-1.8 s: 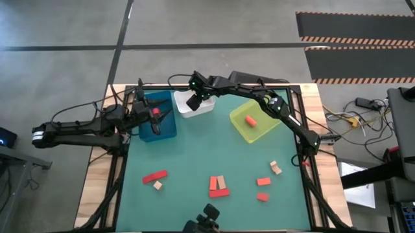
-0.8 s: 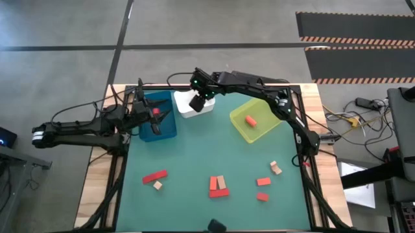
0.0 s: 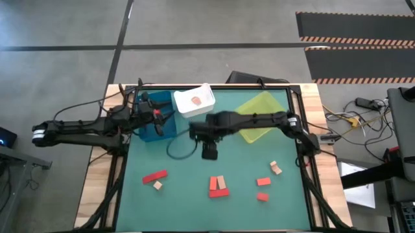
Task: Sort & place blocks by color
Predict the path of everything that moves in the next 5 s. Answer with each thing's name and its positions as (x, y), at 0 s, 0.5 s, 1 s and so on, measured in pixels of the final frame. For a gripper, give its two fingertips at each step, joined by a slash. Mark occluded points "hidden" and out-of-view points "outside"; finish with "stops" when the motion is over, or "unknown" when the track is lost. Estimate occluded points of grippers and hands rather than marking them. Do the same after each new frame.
robot's right gripper: (207, 144)/(208, 137) (217, 166)/(219, 159) (231, 177)/(235, 170) (244, 181)/(245, 173) (258, 181)/(258, 175) (263, 184)/(262, 174) (262, 186)/(261, 176) (263, 186)/(261, 177) (262, 185)/(261, 178) (261, 185)/(261, 180) (254, 183)/(255, 178)

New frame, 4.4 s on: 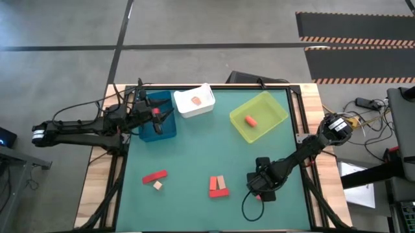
orange block: hidden hidden hidden hidden (249, 120) (253, 112) (259, 111) (262, 111) stops
robot's right gripper: (261, 185)/(260, 180) (257, 184)/(257, 179) (242, 173)/(244, 168) (236, 146)/(240, 142) (240, 126)/(244, 123) (248, 111)/(252, 108) (255, 111)/(259, 108) (258, 110)/(262, 108) (260, 113)/(263, 111) (261, 111)/(264, 108) (260, 111)/(264, 108)

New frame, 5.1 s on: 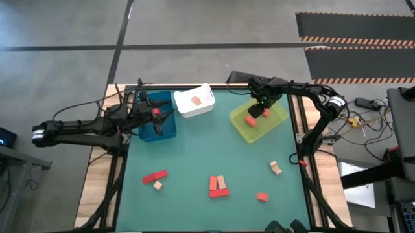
robot's left gripper: (170, 100)/(173, 108) (170, 100)/(173, 108) (171, 103)/(174, 110) (182, 130)/(182, 136) (161, 165)/(162, 172) (164, 172)/(165, 179) (164, 170)/(165, 177) (163, 170)/(164, 175) (165, 167)/(165, 172) (170, 141)/(170, 146) (167, 117)/(167, 122)
robot's right gripper: (260, 111)/(264, 107) (255, 108)/(259, 105) (240, 114)/(243, 110) (225, 127)/(226, 124) (226, 129)/(227, 126) stops

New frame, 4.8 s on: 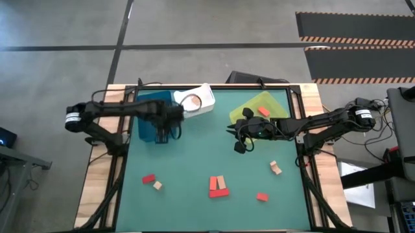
robot's left gripper: (167, 124)/(167, 129) (165, 115)/(165, 120) (163, 116)/(163, 121) (163, 117)/(163, 121) (163, 114)/(163, 121) (165, 112)/(167, 119) (177, 114)/(181, 122) (186, 115)/(189, 123) stops
robot's right gripper: (226, 130)/(227, 128) (227, 131)/(227, 128) (227, 131)/(227, 128) (227, 131)/(227, 128) (226, 133)/(227, 130) (227, 139)/(228, 136) (232, 143)/(233, 141) (245, 156)/(246, 154) (270, 161)/(272, 159) (273, 171)/(278, 167) (272, 171)/(280, 165)

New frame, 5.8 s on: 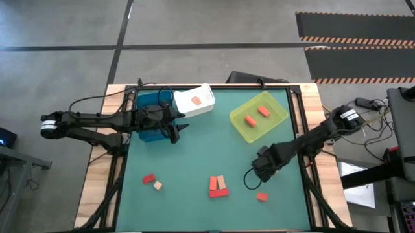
tan wooden arch block: (274, 166) hidden hidden (210, 102) (205, 98) (199, 94) (195, 93) (193, 104) stops
robot's left gripper: (186, 115)/(189, 124) (186, 115)/(189, 124) (186, 115)/(189, 124) (182, 104)/(186, 112) (173, 89)/(179, 97) (168, 83)/(175, 91) (165, 79)/(171, 87) (166, 84)/(173, 91) (176, 110)/(181, 116) (170, 141)/(173, 148) (154, 166)/(156, 174)
robot's right gripper: (271, 170)/(274, 167) (248, 158)/(251, 154) (225, 135)/(227, 130) (209, 109)/(210, 104) (195, 88)/(196, 84) (194, 88)/(195, 84) (194, 94)/(196, 89) (195, 97)/(198, 91) (197, 118)/(197, 111) (206, 140)/(205, 133) (207, 142)/(206, 134)

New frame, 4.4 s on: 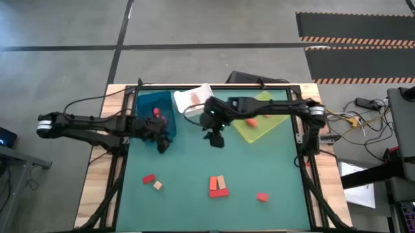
red block: (148, 179) (148, 179) hidden hidden hidden hidden hidden hidden (151, 120) (150, 120) hidden
robot's left gripper: (170, 134)/(174, 140) (156, 163)/(157, 171) (148, 176)/(150, 184) (148, 173)/(150, 181) (150, 175)/(151, 179) (157, 160)/(158, 164) (158, 128)/(160, 131) (153, 114)/(155, 118) (150, 114)/(154, 120) (155, 109)/(159, 114) (176, 104)/(179, 110)
robot's right gripper: (204, 137)/(203, 130) (207, 142)/(206, 134) (207, 143)/(205, 135) (206, 143)/(205, 135) (208, 143)/(206, 136) (211, 145)/(209, 137) (212, 146)/(210, 138) (212, 146)/(211, 139) (213, 146)/(212, 139) (214, 148)/(213, 141) (215, 164)/(216, 158)

